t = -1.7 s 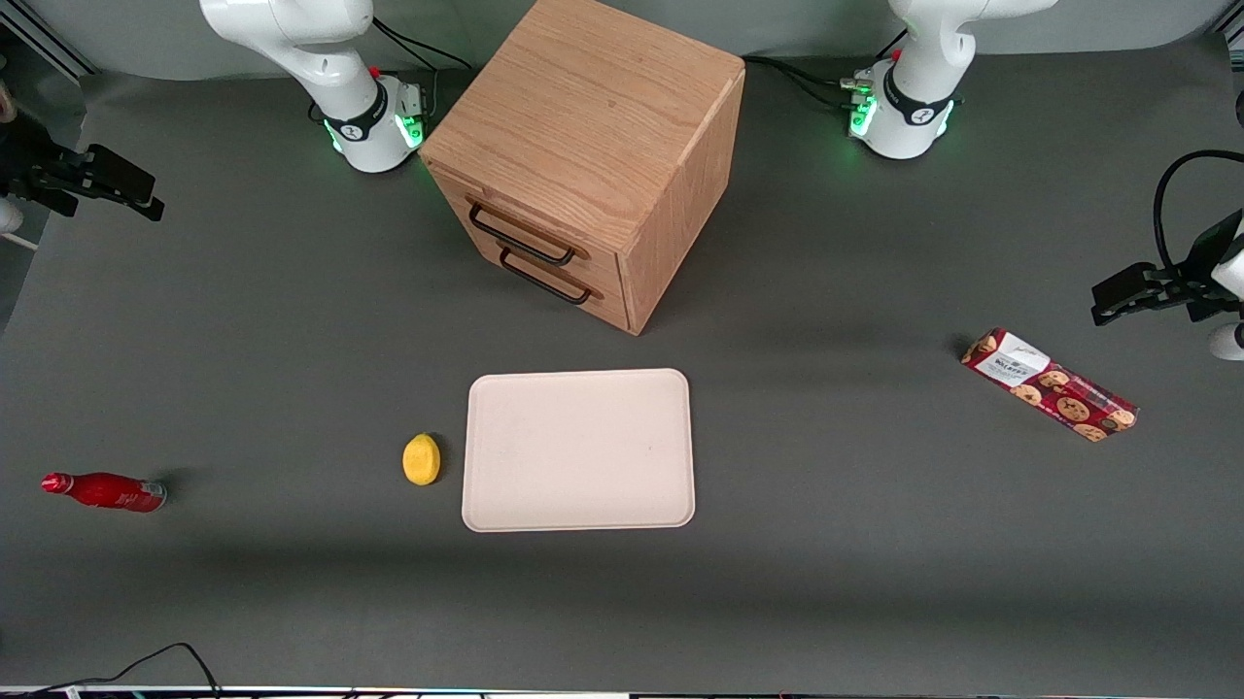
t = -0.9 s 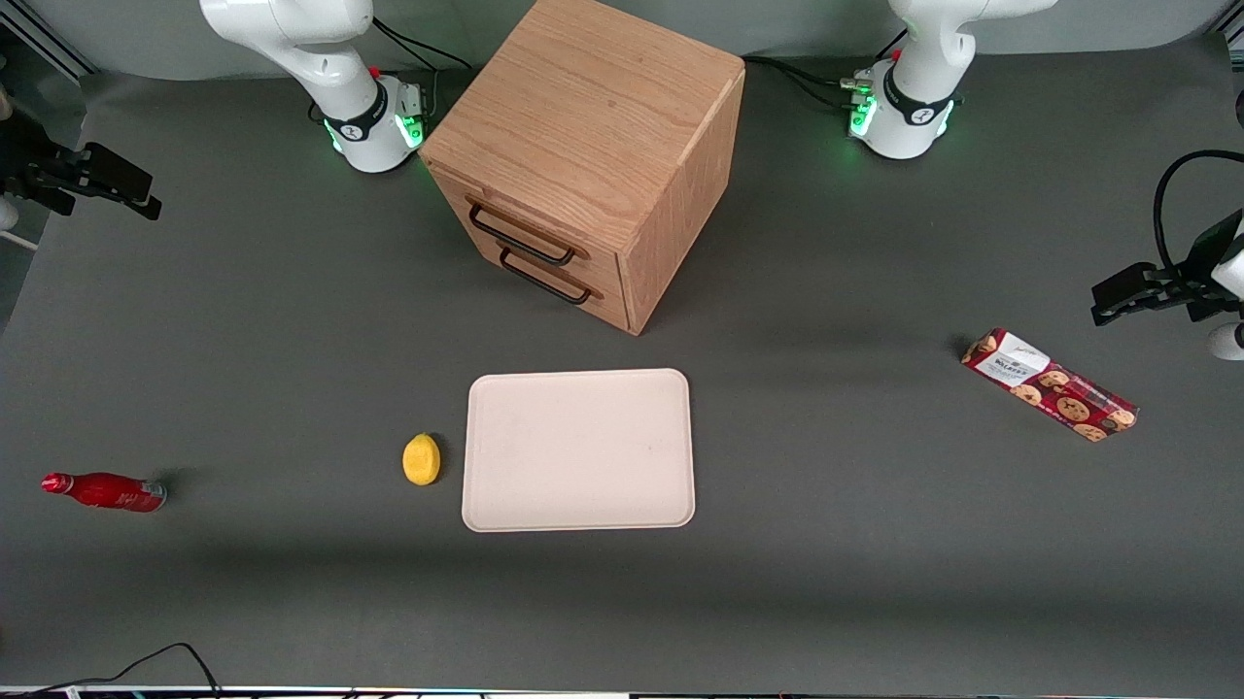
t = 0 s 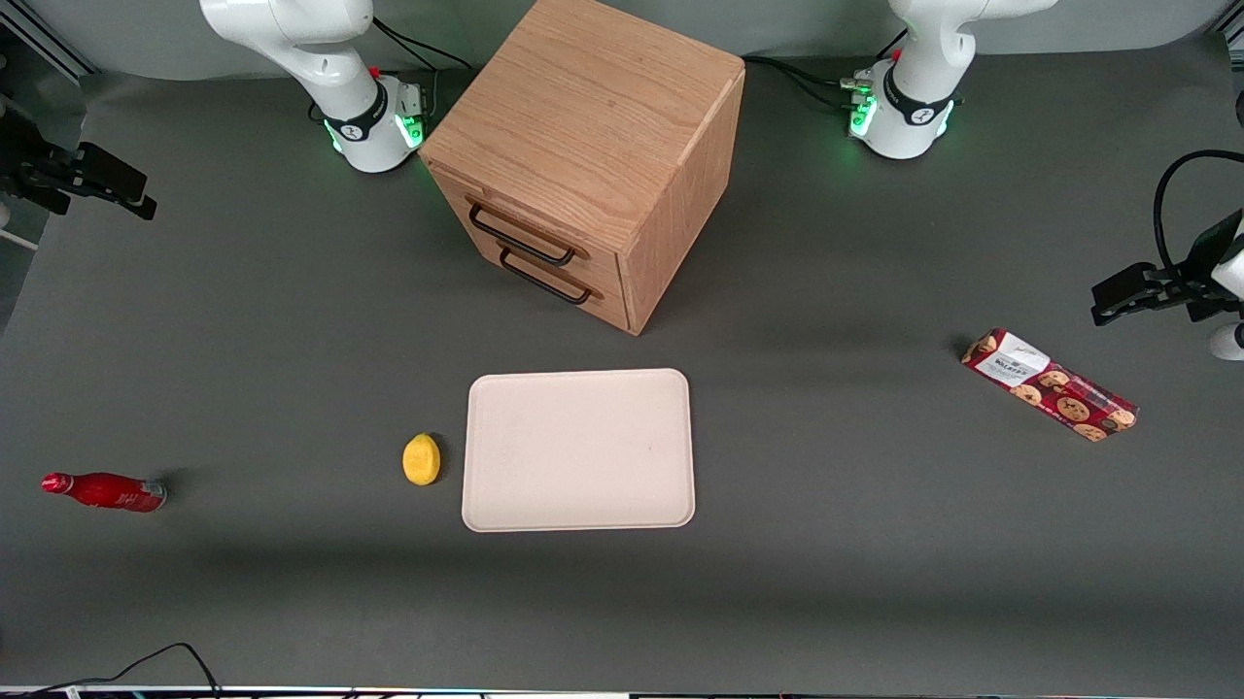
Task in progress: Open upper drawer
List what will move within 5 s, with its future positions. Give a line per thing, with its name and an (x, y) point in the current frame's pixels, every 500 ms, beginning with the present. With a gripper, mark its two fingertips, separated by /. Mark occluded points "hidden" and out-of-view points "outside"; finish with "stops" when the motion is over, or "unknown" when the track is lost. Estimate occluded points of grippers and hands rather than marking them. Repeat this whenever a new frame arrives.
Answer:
gripper: (71, 209)/(151, 213) (65, 205)/(147, 209) (145, 195)/(224, 181) (316, 176)/(387, 140) (397, 193)/(451, 142) (451, 258)/(490, 201) (461, 280)/(498, 229) (471, 291)/(508, 243) (476, 290)/(513, 244) (484, 285)/(520, 239) (489, 285)/(524, 240)

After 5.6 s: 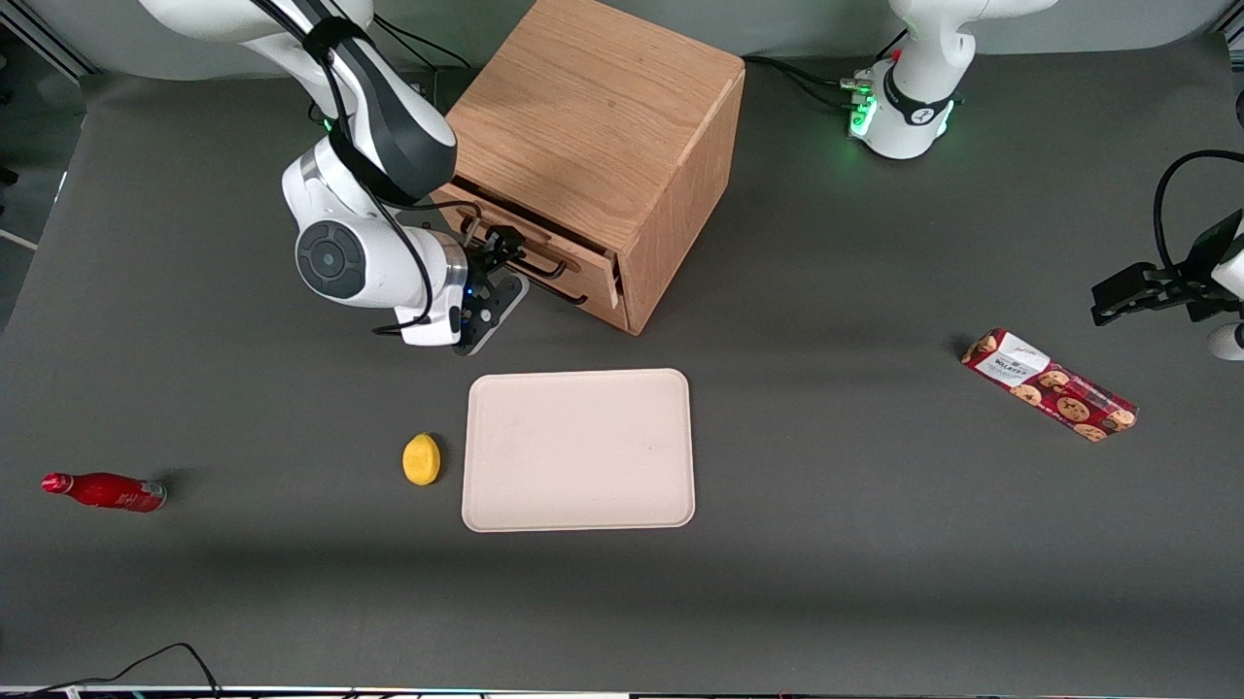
wooden upper drawer with black handle: (566, 179) (541, 215) (517, 252) (495, 285) (482, 305) stops
gripper: (484, 299)/(520, 254) (458, 328)/(495, 284) (434, 373)/(473, 329) (390, 417)/(429, 370) (362, 444)/(404, 397) (365, 450)/(402, 398) (342, 440)/(382, 387) (263, 362)/(323, 320) (168, 189)/(244, 169) (153, 158)/(228, 146) (144, 166)/(218, 165)

